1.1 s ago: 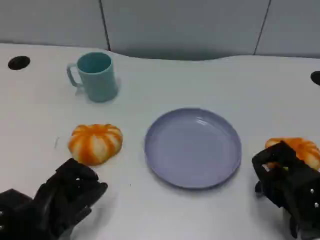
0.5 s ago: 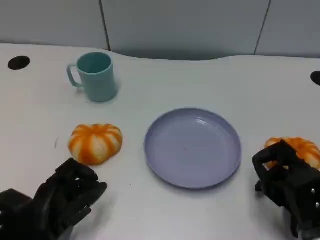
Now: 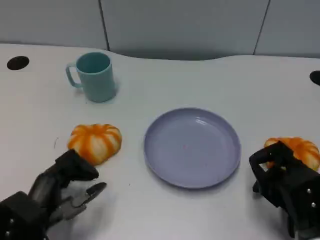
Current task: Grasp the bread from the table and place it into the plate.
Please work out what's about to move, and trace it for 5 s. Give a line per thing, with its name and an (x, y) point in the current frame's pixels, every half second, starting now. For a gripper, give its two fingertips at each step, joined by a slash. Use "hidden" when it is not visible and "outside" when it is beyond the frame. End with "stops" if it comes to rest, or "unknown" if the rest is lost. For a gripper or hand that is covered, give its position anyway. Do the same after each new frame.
orange striped bread bun: (95, 144) (95, 144) (95, 144) (96, 144) (97, 142) (104, 130) (129, 93) (192, 97) (195, 134) (185, 147) (185, 147)
left gripper: (105, 185)/(97, 175) (82, 162)/(95, 115) (86, 154)/(98, 103) (89, 172)/(99, 127) (94, 162)/(99, 126) (109, 152)/(102, 118) (134, 121)/(126, 83) (186, 127)/(193, 87) (182, 155)/(198, 124) (173, 164)/(202, 105) (157, 137)/(173, 71)
right gripper: (255, 190)/(265, 182) (250, 190)/(258, 183) (250, 191)/(258, 184) (251, 192)/(259, 184) (251, 194)/(260, 186) (251, 193)/(260, 185) (250, 193)/(258, 185) (247, 193)/(256, 186) (246, 194)/(253, 187) stops

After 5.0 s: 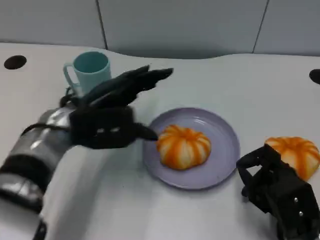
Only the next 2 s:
left gripper: (157, 137)/(173, 71) (135, 159)/(143, 116) (114, 181)/(113, 161) (101, 195)/(95, 190) (102, 199)/(94, 195)
right gripper: (244, 194)/(251, 187) (245, 194)/(252, 187) (246, 194)/(253, 187) (248, 194)/(256, 186) (253, 193)/(261, 185)

